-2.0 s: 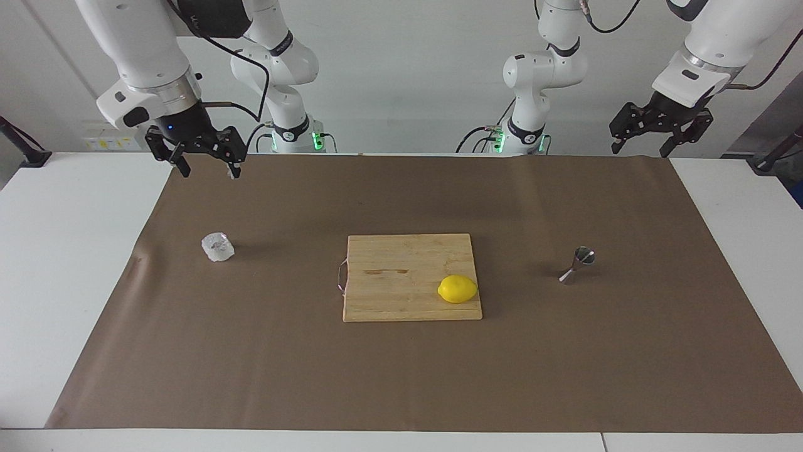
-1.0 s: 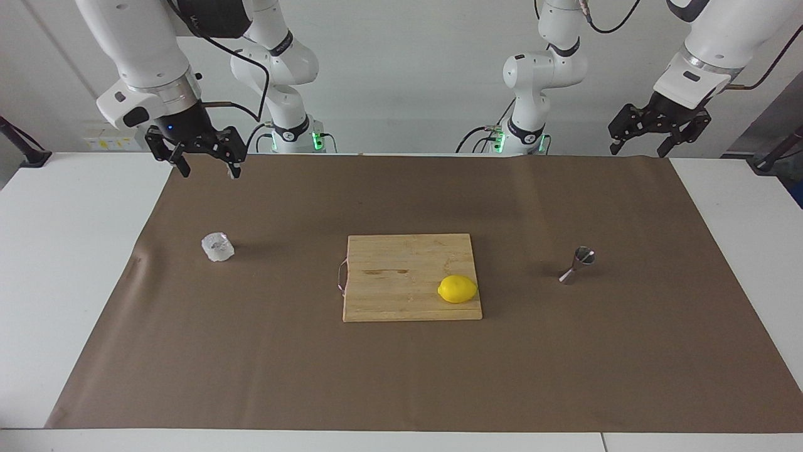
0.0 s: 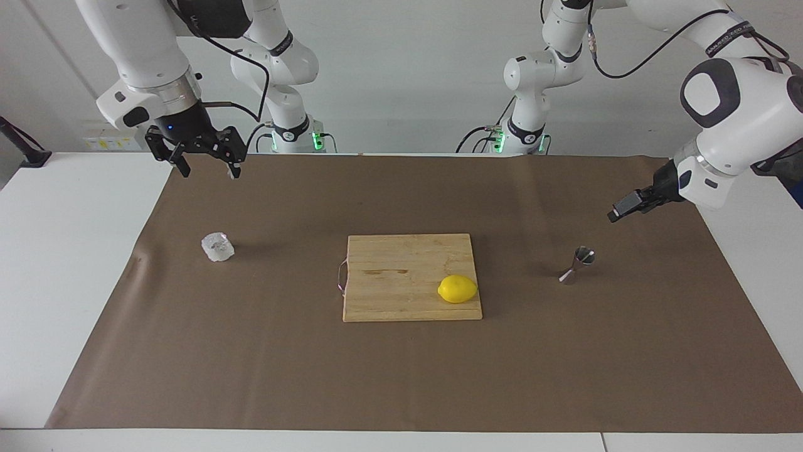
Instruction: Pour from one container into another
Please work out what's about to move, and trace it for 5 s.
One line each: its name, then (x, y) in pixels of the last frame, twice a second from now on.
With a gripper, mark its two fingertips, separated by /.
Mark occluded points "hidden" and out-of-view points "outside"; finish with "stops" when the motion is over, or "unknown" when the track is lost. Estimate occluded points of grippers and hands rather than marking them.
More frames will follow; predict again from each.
robot's left gripper: (614, 219)/(641, 210) (606, 242)/(604, 218) (614, 249)/(588, 221) (615, 254)/(584, 230) (609, 259)/(577, 237) (606, 263)/(573, 241) (598, 264)/(571, 245) (599, 264)/(574, 247) stops

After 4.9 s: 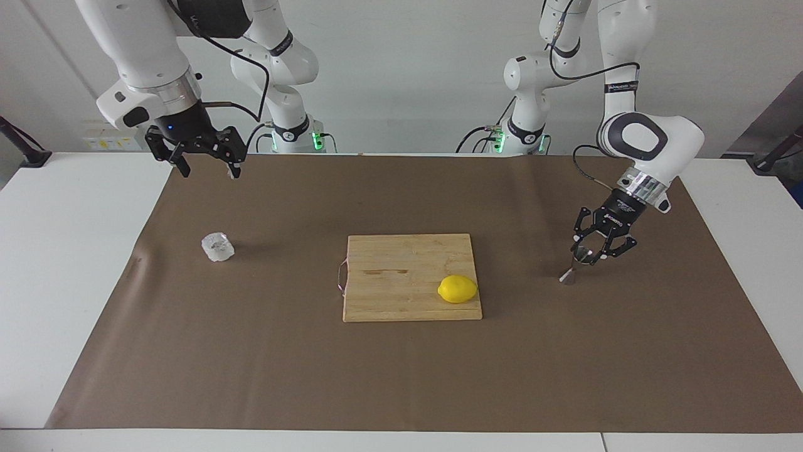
metal jigger: (577, 264) (573, 262) (555, 259) (496, 250) (438, 246) (409, 241) (387, 249) (380, 252) stops
robot's left gripper: (593, 264)/(576, 252) (593, 262)/(575, 249) (575, 256)/(559, 240) (510, 246)/(497, 229) (451, 241)/(438, 225) (421, 236)/(406, 222) (396, 246)/(381, 232) (390, 249)/(376, 236) (386, 251)/(372, 237) (393, 248)/(368, 225) (412, 243)/(384, 216)

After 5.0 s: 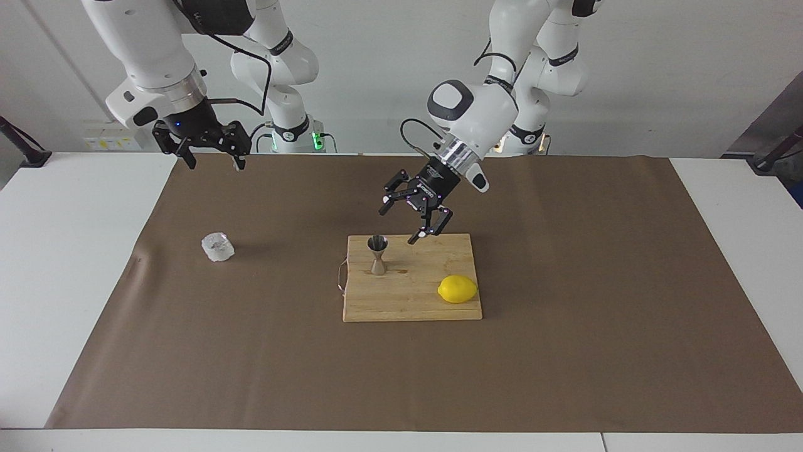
small translucent white cup: (217, 247) (217, 247) (217, 247) (217, 247) (217, 247) (217, 247) (217, 247) (218, 247) (221, 245) (229, 242) (245, 239)
robot's left gripper: (412, 243)/(384, 216) (458, 257)/(436, 228) (488, 266)/(478, 243) (537, 274)/(544, 257) (579, 256)/(612, 250) (593, 204)/(633, 202) (599, 174)/(640, 172) (593, 173)/(635, 172) stops
robot's right gripper: (195, 165)/(241, 165) (186, 178)/(231, 165) (172, 201)/(205, 175) (191, 231)/(206, 200) (200, 251)/(208, 220) (204, 258)/(209, 230) (210, 258)/(214, 231) (219, 259)/(224, 232) (223, 256)/(225, 241) (225, 254)/(229, 240) (246, 254)/(252, 238)

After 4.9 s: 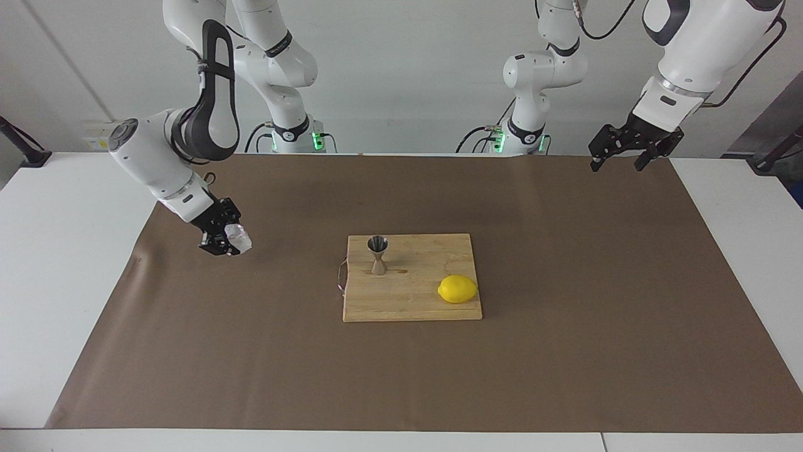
small translucent white cup: (235, 240) (270, 236) (306, 232) (331, 240) (346, 244) (352, 245) (353, 245) (357, 243) (357, 239) stops
robot's right gripper: (237, 253)/(243, 238) (264, 252)/(272, 236) (303, 247)/(311, 231) (330, 257)/(335, 241) (347, 260)/(347, 244) (353, 260)/(351, 244) (353, 261)/(349, 246) (359, 258)/(353, 243) (352, 254)/(345, 240) (358, 253)/(350, 239) (359, 249)/(353, 236)

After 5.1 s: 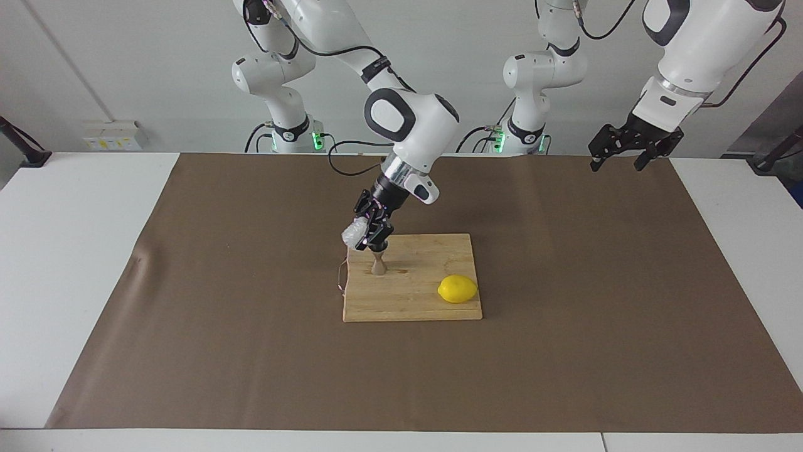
small translucent white cup: (358, 234) (354, 234) (354, 235) (355, 236) (356, 235) (356, 234) (355, 232) (355, 229) (356, 218) (344, 222) (321, 232)
robot's right gripper: (359, 249)/(353, 236) (355, 250)/(350, 237) (356, 251)/(350, 239) (357, 253)/(351, 240) (359, 253)/(351, 241) (356, 250)/(347, 239) (356, 249)/(348, 238) (357, 246)/(352, 235) (356, 235)/(355, 224) (344, 237)/(348, 224) (323, 245)/(328, 229)

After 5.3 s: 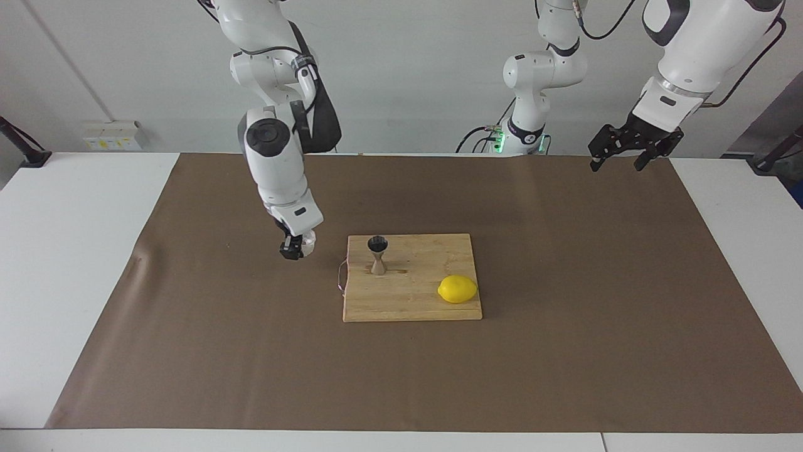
small translucent white cup: (300, 241) (267, 254) (263, 261) stops
robot's right gripper: (298, 257)/(304, 240) (269, 267)/(274, 250) (266, 276)/(268, 260) (271, 284)/(273, 260) (273, 282)/(278, 253) (261, 276)/(276, 245) (248, 277)/(273, 247) (208, 266)/(251, 243) (197, 229)/(246, 219) (178, 177)/(225, 179) (183, 171)/(229, 174)

